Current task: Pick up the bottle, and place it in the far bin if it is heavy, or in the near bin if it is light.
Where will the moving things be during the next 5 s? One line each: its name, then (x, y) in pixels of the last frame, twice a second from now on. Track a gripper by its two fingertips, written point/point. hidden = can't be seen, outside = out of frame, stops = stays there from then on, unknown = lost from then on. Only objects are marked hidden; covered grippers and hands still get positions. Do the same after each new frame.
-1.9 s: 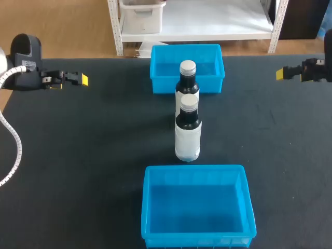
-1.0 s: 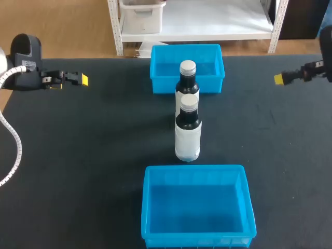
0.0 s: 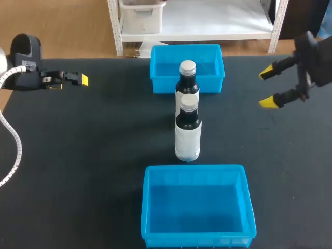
dark bottle with white label and cap: (188, 130) (188, 130) (188, 130) (188, 130) (188, 130) (188, 130) (188, 131) (188, 129) (191, 119) (197, 104) (200, 100)
robot's right gripper: (262, 103)/(261, 78) (237, 114)/(235, 90) (212, 125)/(211, 100) (199, 128)/(196, 102) (186, 128)/(185, 104) (183, 126)/(183, 106) (183, 123)/(183, 110) (182, 121)/(182, 109) (185, 111)/(185, 99) (191, 93)/(192, 81) (195, 86)/(195, 74)

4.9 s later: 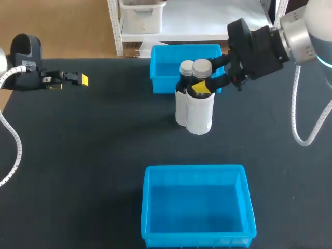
dark bottle with white label and cap: (200, 99) (200, 102) (188, 130) (179, 158) (176, 172) (173, 178) (172, 179) (172, 180) (172, 182) (172, 185) (172, 185)
robot's right gripper: (194, 88)/(195, 76) (193, 92)/(193, 78) (179, 119)/(177, 102) (173, 149)/(170, 133) (172, 165)/(168, 149) (167, 169)/(164, 154) (167, 170)/(163, 156) (166, 172)/(163, 158) (169, 177)/(164, 157) (185, 176)/(177, 146) (224, 139)/(220, 111)

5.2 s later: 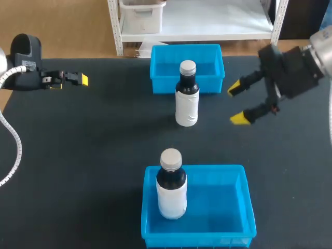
dark bottle with white label and cap: (187, 95) (187, 95) (187, 95) (187, 95) (187, 95) (187, 95) (187, 91) (187, 85) (197, 68) (203, 45) (196, 27)
robot's right gripper: (233, 119)/(230, 93) (221, 96)/(220, 74) (203, 86)/(201, 65) (191, 88)/(188, 69) (186, 90)/(184, 71) (184, 87)/(182, 73) (183, 84)/(182, 75) (183, 73)/(182, 63) (192, 57)/(191, 47) (198, 33)/(198, 23) (191, 12)/(190, 2)

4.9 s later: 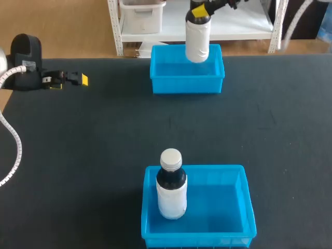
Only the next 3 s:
dark bottle with white label and cap: (198, 26) (187, 27) (179, 36) (172, 45) (170, 50) (169, 53) (169, 55)
robot's right gripper: (194, 13)/(193, 3) (183, 15)/(182, 6) (174, 25)/(175, 16) (166, 34)/(168, 25) (164, 39)/(166, 31) (163, 43)/(165, 35) (163, 46)/(165, 38)

